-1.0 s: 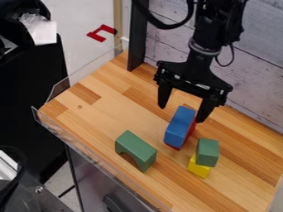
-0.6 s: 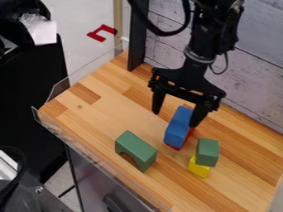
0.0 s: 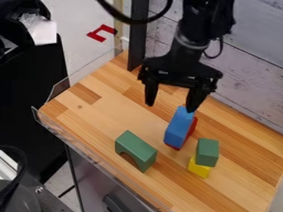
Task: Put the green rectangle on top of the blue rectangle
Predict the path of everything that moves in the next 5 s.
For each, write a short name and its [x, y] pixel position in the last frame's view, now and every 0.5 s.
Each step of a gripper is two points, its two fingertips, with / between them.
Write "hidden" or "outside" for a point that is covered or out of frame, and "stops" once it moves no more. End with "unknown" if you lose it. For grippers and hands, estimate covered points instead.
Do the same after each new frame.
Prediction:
green arch block: [136, 150] [136, 150] [136, 150] [136, 150] [136, 148] [135, 142] [135, 136] [150, 114] [165, 92] [180, 104] [183, 111]
black robot gripper: [149, 105]/[190, 112] [124, 133]/[158, 126] [119, 154]/[144, 137] [122, 159]/[144, 138] [125, 156]/[147, 139] [124, 148]/[146, 137] [122, 141]/[144, 134] [137, 116]/[161, 117] [152, 90]/[178, 100] [169, 101]/[193, 113] [172, 109]/[196, 121]

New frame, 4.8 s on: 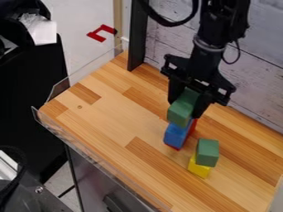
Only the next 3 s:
green arch block: [183, 108] [183, 117] stops
black robot gripper: [172, 105]/[196, 118] [172, 113]/[195, 126] [173, 115]/[197, 127] [165, 115]/[196, 128] [156, 111]/[193, 125] [147, 101]/[187, 116] [141, 95]/[183, 111]

